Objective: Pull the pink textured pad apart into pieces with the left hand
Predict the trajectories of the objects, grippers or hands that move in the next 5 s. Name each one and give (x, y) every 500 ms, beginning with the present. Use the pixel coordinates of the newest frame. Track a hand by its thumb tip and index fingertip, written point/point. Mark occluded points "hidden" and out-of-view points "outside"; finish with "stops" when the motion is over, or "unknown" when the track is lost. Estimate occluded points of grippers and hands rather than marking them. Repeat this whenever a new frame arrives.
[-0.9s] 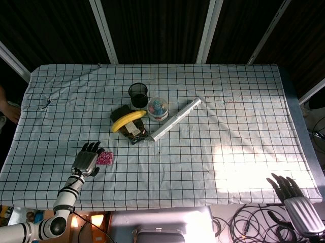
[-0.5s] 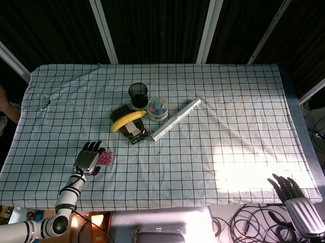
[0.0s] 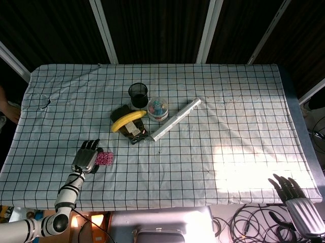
pink patterned pad piece: (101, 158) (93, 158) (80, 164) (72, 167) stops
pink patterned pad piece: (102, 158) (100, 158) (100, 158) (100, 158) (100, 158) (100, 158) (100, 158) (99, 159) (97, 161) (95, 176) (96, 181)
left robot hand: (97, 166)/(102, 150) (87, 166)/(91, 150) (76, 171)/(79, 155) (72, 174)/(75, 153) (84, 171)/(87, 147) (93, 169)/(98, 148) (96, 167)/(101, 150) (97, 167)/(101, 151) (94, 168)/(98, 152) (91, 183)/(96, 167) (90, 189)/(97, 166)

